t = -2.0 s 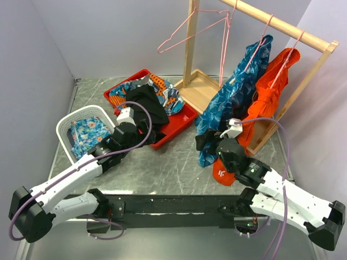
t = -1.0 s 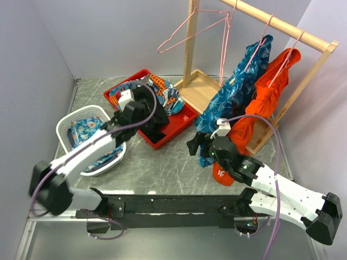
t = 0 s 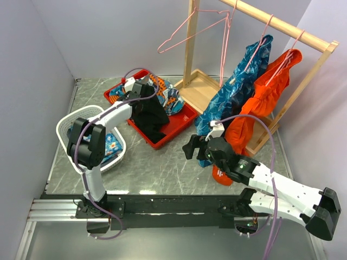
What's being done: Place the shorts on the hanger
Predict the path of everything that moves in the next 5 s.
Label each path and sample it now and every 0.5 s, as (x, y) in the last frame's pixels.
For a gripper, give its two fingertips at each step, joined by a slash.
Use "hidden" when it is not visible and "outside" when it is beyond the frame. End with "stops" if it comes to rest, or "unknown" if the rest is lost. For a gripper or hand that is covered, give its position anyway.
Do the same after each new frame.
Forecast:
black shorts: (147, 112) (140, 106) (126, 110) (135, 118) (130, 121) (135, 133) (132, 132) (129, 133) (128, 130) (133, 130) (150, 149)
robot's left gripper: (140, 108)/(140, 108) (133, 76)/(133, 76) (128, 68)/(128, 68) (119, 75)/(120, 75) (119, 74)/(119, 74) (126, 97)/(126, 97) (123, 91)/(123, 91) (117, 86)/(117, 86) (119, 82)/(119, 82) (119, 85)/(119, 85) (119, 122)/(135, 117)
robot's right gripper: (183, 147)/(200, 145) (178, 140)/(195, 138) (171, 137)/(188, 134) (158, 148)/(170, 144) (161, 141)/(161, 141) (167, 133)/(174, 131) (159, 151)/(171, 149) (151, 146)/(160, 142) (150, 146)/(156, 141) (159, 139)/(159, 139) (170, 128)/(170, 128)

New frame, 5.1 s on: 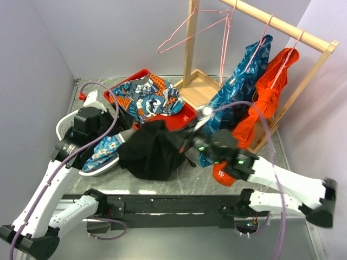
black shorts: (152, 151) (154, 158) (154, 159) (155, 159) (156, 160) (156, 159) (146, 156) (143, 155) (142, 154) (144, 148) (151, 146)
robot's left gripper: (116, 123)/(134, 117) (138, 132)/(149, 131) (150, 153)/(161, 153) (152, 176)/(162, 178) (150, 181)/(158, 182) (144, 157)/(144, 157) (125, 138)/(126, 138) (123, 136)/(123, 136) (123, 136)/(123, 136) (116, 139)/(118, 139) (131, 146)/(137, 144)
robot's right gripper: (165, 134)/(165, 134) (155, 184)/(155, 184) (160, 177)/(169, 169) (183, 156)/(193, 153) (182, 157)/(192, 154) (179, 158)/(190, 155) (167, 154)/(181, 149) (152, 155)/(167, 147) (150, 153)/(163, 145) (161, 110)/(161, 110) (165, 94)/(165, 94)

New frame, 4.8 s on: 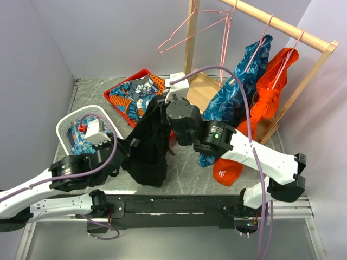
black shorts: (149, 145) (156, 146) (156, 145) (149, 134) (147, 119) (164, 125) (157, 141) (156, 152) stops
robot's left gripper: (125, 143)/(130, 141) (144, 158)/(153, 154) (156, 161)/(162, 155) (118, 124)/(118, 124) (111, 96)/(112, 96) (127, 118)/(128, 118) (125, 123)/(125, 123) (132, 133)/(132, 133) (134, 135)/(134, 135) stops
robot's right gripper: (164, 100)/(164, 100) (161, 93)/(161, 93) (159, 92)/(159, 92) (185, 82)/(185, 82) (203, 76)/(203, 76) (205, 83)/(205, 83) (196, 99)/(196, 99) (180, 93)/(197, 93) (212, 50)/(229, 55) (214, 56)/(227, 59) (225, 56)/(225, 56)

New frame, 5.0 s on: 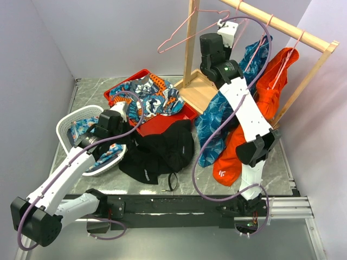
pink wire hanger: (229, 42) (225, 39) (220, 38) (205, 68) (191, 120) (185, 144) (176, 149) (164, 147) (159, 145) (152, 143) (148, 144)
robot's left gripper: (134, 136)/(134, 136) (134, 136)/(134, 136) (134, 137)/(134, 137) (133, 136)/(133, 136) (136, 128)/(136, 128) (133, 125)/(133, 125) (136, 129)/(136, 129) (141, 130)/(141, 130) (129, 129)/(139, 130) (137, 122)/(148, 126) (151, 120)/(154, 121)
robot's right gripper: (225, 56)/(225, 56) (227, 54)/(227, 54) (216, 60)/(216, 60) (198, 78)/(198, 78) (203, 136)/(203, 136) (197, 160)/(197, 160) (186, 157)/(186, 157) (172, 155)/(172, 155) (165, 152)/(165, 152) (159, 151)/(159, 151) (158, 151)/(158, 151)

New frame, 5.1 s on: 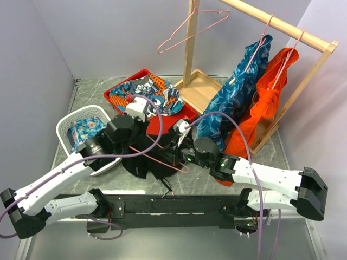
black shorts: (155, 149) (155, 149) (155, 149) (153, 149) (153, 149) (151, 150) (148, 149) (148, 144) (151, 136) (154, 130) (155, 129)
pink wire hanger: (148, 144) (143, 147) (142, 143) (142, 141) (141, 141) (138, 138) (133, 134) (129, 131) (132, 121) (139, 110) (139, 105)
robot's left gripper: (149, 122)/(149, 122) (138, 123)/(138, 123) (131, 118)/(131, 118) (131, 118)/(131, 118) (132, 120)/(132, 120) (122, 116)/(122, 116) (109, 111)/(109, 111) (105, 109)/(106, 109) (107, 101)/(108, 101) (121, 83)/(122, 83) (107, 84)/(107, 84)
robot's right gripper: (158, 151)/(158, 151) (164, 146)/(176, 138) (160, 161)/(172, 152) (146, 170)/(157, 161) (153, 168)/(158, 165) (163, 153)/(163, 153) (176, 144)/(176, 144) (183, 134)/(183, 134) (178, 117)/(178, 117) (171, 98)/(171, 98) (177, 97)/(177, 97)

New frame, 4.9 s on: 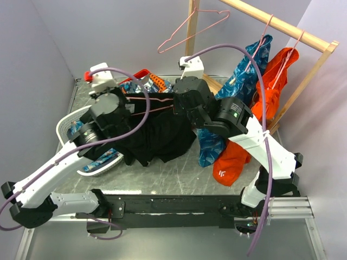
black shorts: (155, 129) (155, 130) (159, 135) (159, 146) (160, 151) (162, 154) (165, 158) (168, 156) (176, 135) (197, 119) (202, 99)
pink wire hanger: (139, 105) (140, 107) (142, 113) (140, 120) (143, 126) (153, 128) (165, 129) (176, 128) (194, 102) (209, 69) (209, 58)
robot's left gripper: (110, 83)/(111, 83) (123, 87)/(124, 87) (135, 87)/(135, 87) (138, 91)/(138, 92) (145, 99)/(146, 99) (151, 102)/(151, 103) (141, 93)/(162, 99) (118, 85)/(141, 86) (117, 86)/(138, 85) stops
robot's right gripper: (177, 96)/(177, 96) (173, 94)/(173, 94) (166, 113)/(181, 107) (185, 141)/(198, 122) (169, 155)/(179, 139) (168, 157)/(172, 150) (168, 155)/(174, 148) (176, 148)/(182, 142) (187, 120)/(196, 116) (190, 85)/(201, 84) (189, 70)/(200, 69)

